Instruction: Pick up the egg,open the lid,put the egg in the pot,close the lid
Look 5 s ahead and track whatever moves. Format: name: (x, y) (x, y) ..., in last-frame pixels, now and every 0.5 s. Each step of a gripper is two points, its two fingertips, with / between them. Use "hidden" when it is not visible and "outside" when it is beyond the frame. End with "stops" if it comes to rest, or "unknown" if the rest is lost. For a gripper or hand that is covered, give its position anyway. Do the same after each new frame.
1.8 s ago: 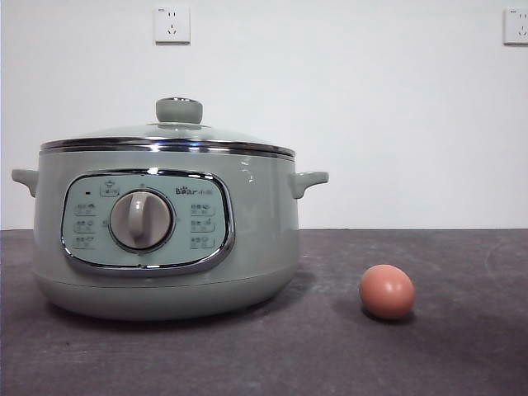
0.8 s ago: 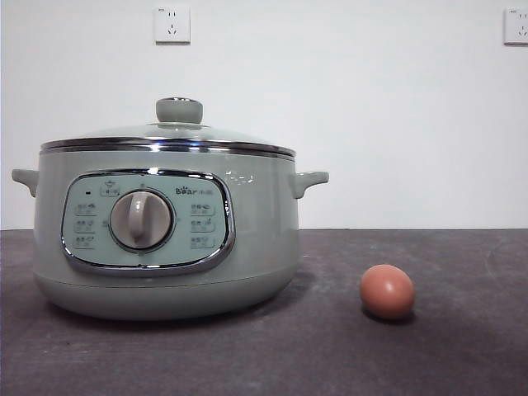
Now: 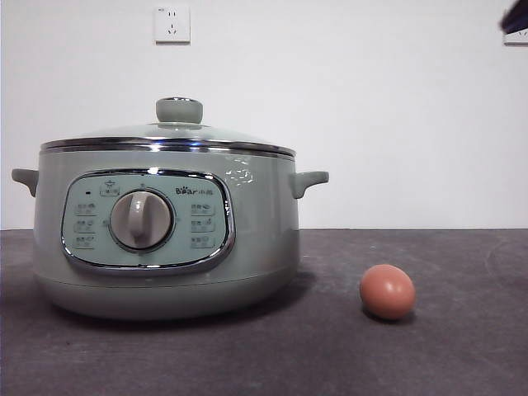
brown egg: (387, 291) (387, 291) (387, 291) (387, 292) (409, 251) (460, 161) (476, 148) (474, 148) (435, 119) (293, 43) (213, 80)
glass pot lid: (169, 134) (169, 134) (169, 134) (169, 134) (169, 134) (169, 134) (169, 134) (168, 133) (162, 124) hidden hidden
left gripper: outside outside outside outside outside (106, 45)/(135, 28) (169, 99)/(207, 89) (163, 117)/(207, 112) (158, 105)/(200, 102) outside outside
right gripper: (502, 30)/(526, 78) (435, 43)/(499, 102) (348, 199)/(429, 214) (350, 258)/(417, 261) (374, 253)/(432, 249) (422, 164)/(485, 157) (436, 153)/(501, 145) (434, 152)/(499, 144) (398, 118)/(461, 118) (263, 33)/(313, 53) (175, 123)/(221, 136)

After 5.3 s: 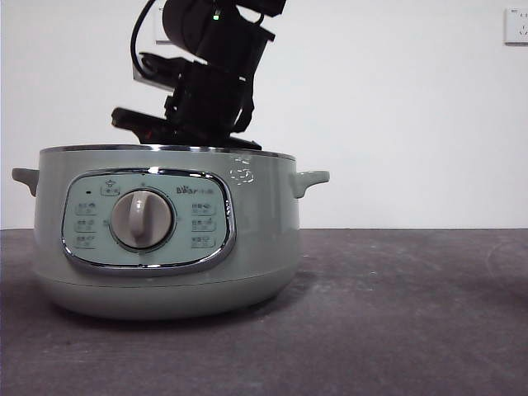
glass pot lid: hidden hidden hidden (116, 15) (164, 53) (182, 86) (175, 122) (169, 134) stops
left gripper: outside outside outside outside (157, 24)/(203, 25) (173, 59)/(218, 58) (168, 101)/(212, 98) (163, 117)/(206, 115) (162, 118)/(205, 116) (155, 85)/(205, 77) (146, 37)/(204, 20)
right gripper: (158, 206)/(205, 214) (167, 203)/(220, 208) (183, 139)/(236, 143) outside outside outside outside outside outside outside outside

